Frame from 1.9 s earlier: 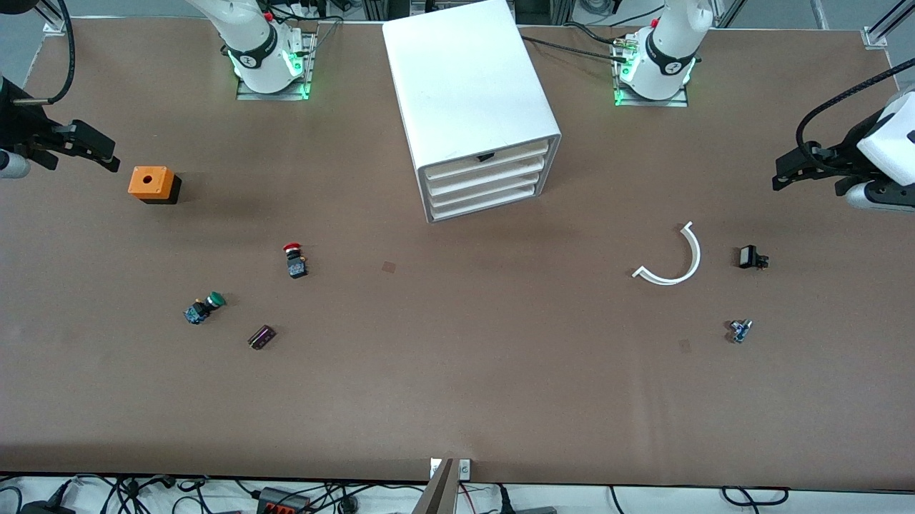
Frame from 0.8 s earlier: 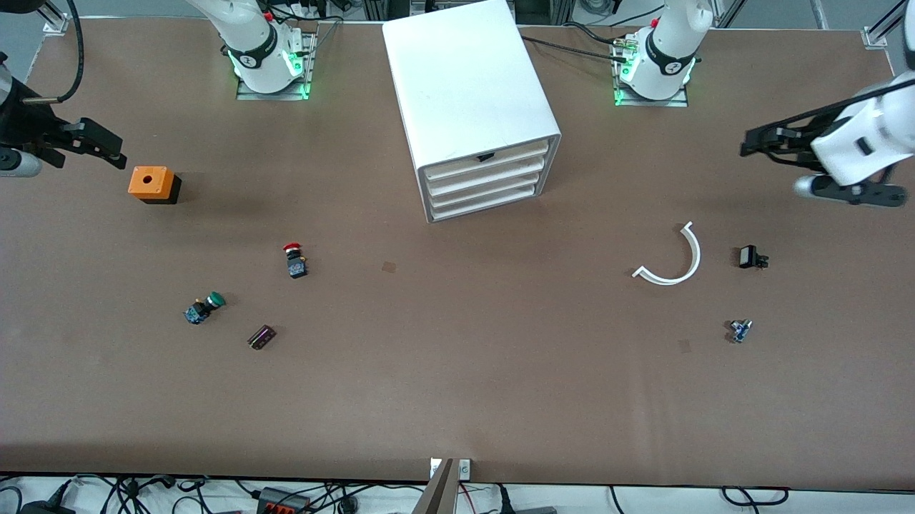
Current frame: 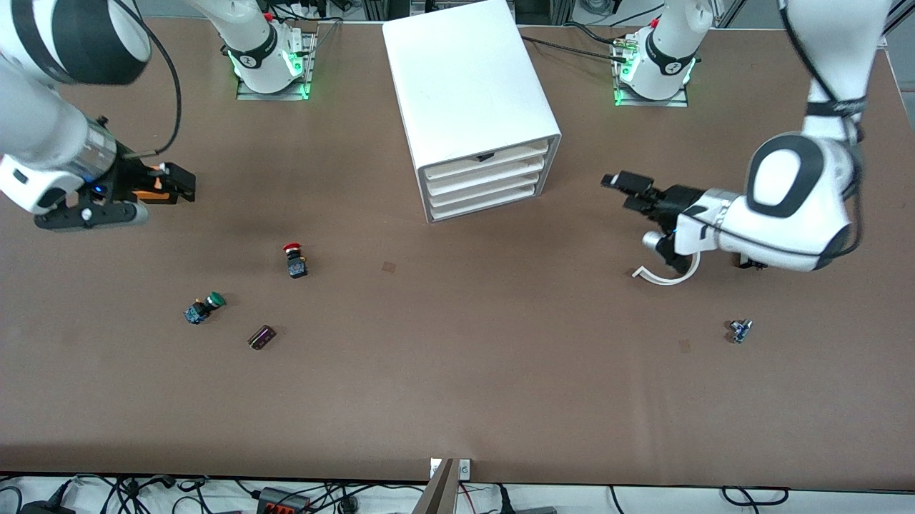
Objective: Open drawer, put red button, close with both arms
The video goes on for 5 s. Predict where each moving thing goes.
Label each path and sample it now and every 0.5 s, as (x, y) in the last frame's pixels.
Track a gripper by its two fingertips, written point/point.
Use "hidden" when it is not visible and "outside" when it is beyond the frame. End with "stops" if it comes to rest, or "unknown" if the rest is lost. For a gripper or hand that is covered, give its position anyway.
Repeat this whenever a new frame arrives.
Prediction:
white drawer: (488, 170) (488, 170) (488, 170) (488, 170) (489, 177) (494, 196) stops
robot's left gripper: (601, 182)/(621, 203) (543, 191)/(546, 209) (515, 174)/(516, 185) (506, 165)/(506, 171) (508, 172)/(508, 174) (519, 209)/(519, 210) (527, 220)/(527, 227) (552, 242)/(565, 253) (612, 271)/(645, 276) (657, 308)/(698, 312) (682, 312)/(722, 314)
robot's right gripper: (138, 202)/(190, 198) (191, 229)/(238, 222) (231, 244)/(274, 234) (267, 254)/(306, 241) (272, 265)/(309, 254) (274, 265)/(310, 254) (277, 263)/(304, 255) (279, 263)/(303, 256) (284, 264)/(300, 259) (283, 280)/(300, 275) (280, 286)/(300, 279)

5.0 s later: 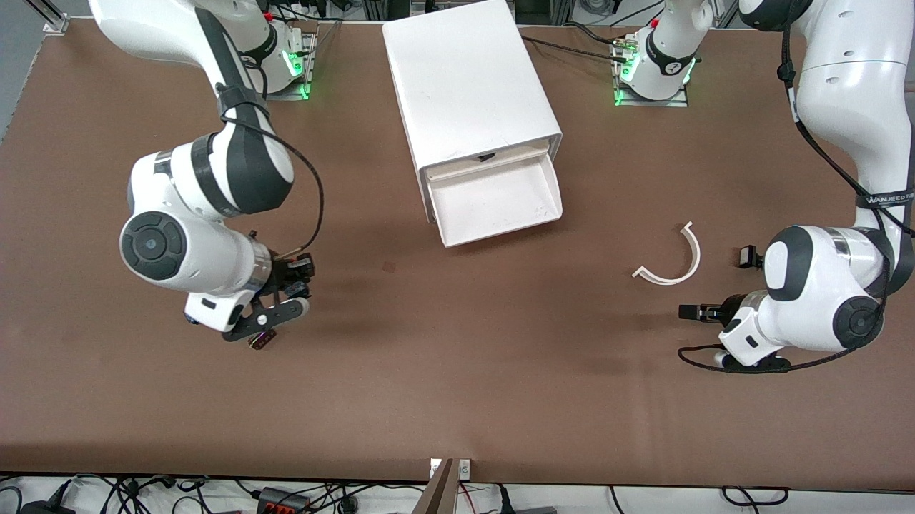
red push button: (297, 271) (374, 240) (445, 209) hidden hidden hidden hidden hidden (492, 203) stops
robot's left gripper: (681, 312)/(721, 314) (677, 310)/(717, 313) (674, 308)/(713, 311) (675, 308)/(714, 311) (674, 308)/(713, 311) (674, 308)/(713, 311) (674, 308)/(713, 311) (673, 308)/(713, 311) (609, 303)/(649, 300) (531, 280)/(570, 272) (496, 247)/(534, 239)
robot's right gripper: (284, 285)/(304, 278) (357, 263)/(376, 254) (421, 241)/(440, 231) (472, 221)/(491, 213) (473, 211)/(490, 205) (475, 206)/(492, 200) (479, 205)/(500, 199) (460, 226)/(505, 217) (371, 283)/(419, 281) (262, 301)/(313, 300) (188, 295)/(241, 294)

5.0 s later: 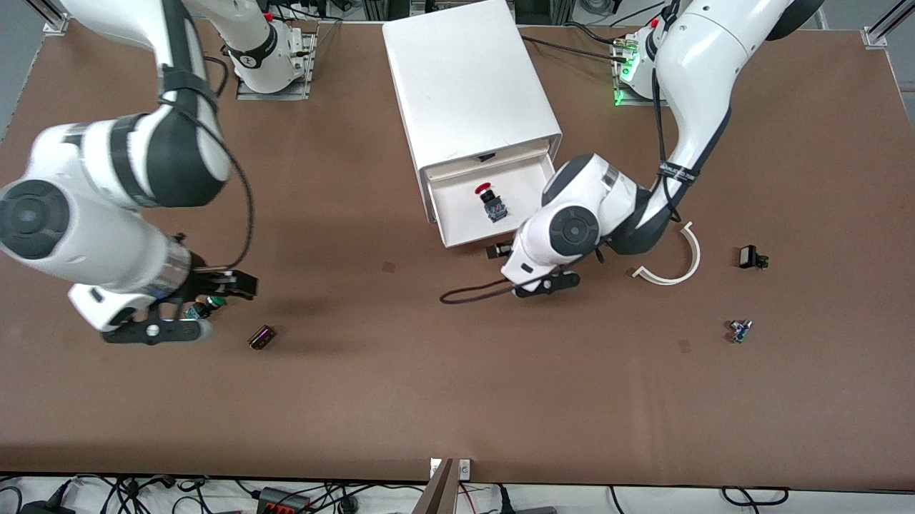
red push button: (492, 203) (486, 182) (485, 174) hidden hidden hidden hidden hidden hidden hidden hidden
white drawer: (495, 200) (490, 186) (489, 179) (488, 170) stops
robot's left gripper: (497, 250)/(536, 242) (480, 219)/(517, 210) (477, 207)/(513, 197) (471, 196)/(508, 186) (475, 195)/(512, 185) (539, 239)/(581, 223) (622, 259)/(674, 252) (694, 228)/(751, 232) (749, 205)/(806, 215) (767, 202)/(825, 204) (762, 184)/(819, 186)
robot's right gripper: (195, 295)/(247, 294) (108, 277)/(160, 279) (59, 236)/(113, 237) (60, 216)/(117, 216) (78, 186)/(133, 186) (73, 185)/(128, 186) (71, 194)/(127, 195) stops

